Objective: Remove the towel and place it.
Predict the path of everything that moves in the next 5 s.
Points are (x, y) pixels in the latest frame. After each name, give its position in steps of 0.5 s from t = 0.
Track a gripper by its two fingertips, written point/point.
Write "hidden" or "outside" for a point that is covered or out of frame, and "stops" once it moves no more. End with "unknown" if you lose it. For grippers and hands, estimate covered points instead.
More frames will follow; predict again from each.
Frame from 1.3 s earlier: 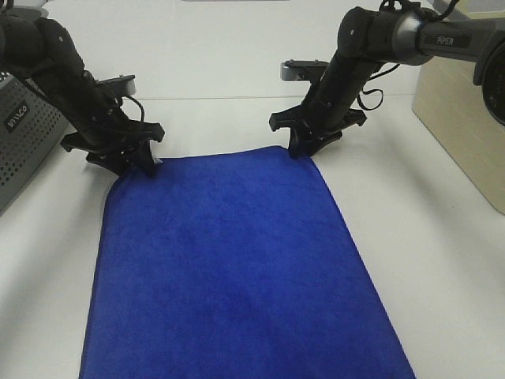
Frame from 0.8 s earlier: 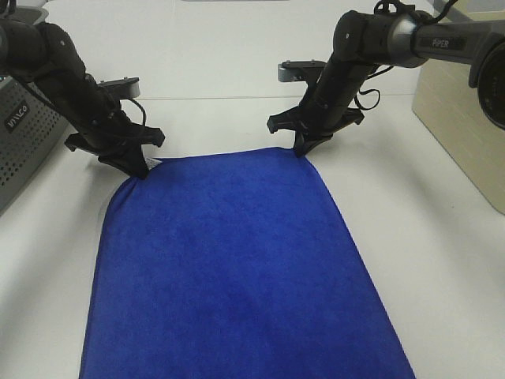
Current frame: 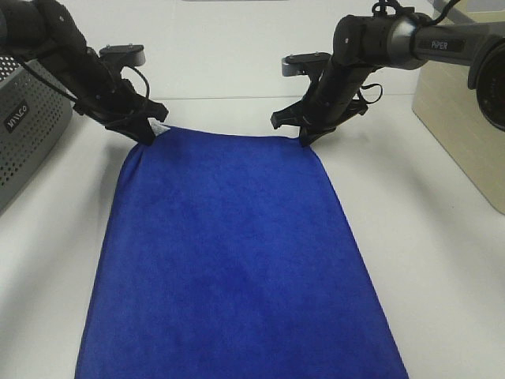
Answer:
blue towel: (231, 268) (233, 256) (238, 249) (242, 241) (243, 243) (242, 246) (242, 249) (242, 251) stops
left gripper: (148, 144)/(152, 142) (160, 118)/(165, 116) (174, 101)/(178, 97) (187, 83)/(191, 79) (191, 92)/(195, 88) (191, 101)/(195, 97) (190, 109)/(194, 105) (183, 108)/(194, 103) (175, 93)/(192, 93) (64, 31)/(113, 44) outside
right gripper: (301, 145)/(305, 145) (296, 113)/(300, 114) (290, 84)/(293, 87) (284, 56)/(287, 60) (281, 65)/(283, 70) (279, 73)/(281, 78) (278, 81)/(280, 87) (287, 90)/(296, 99) (306, 97)/(333, 98) (329, 28)/(370, 27) outside

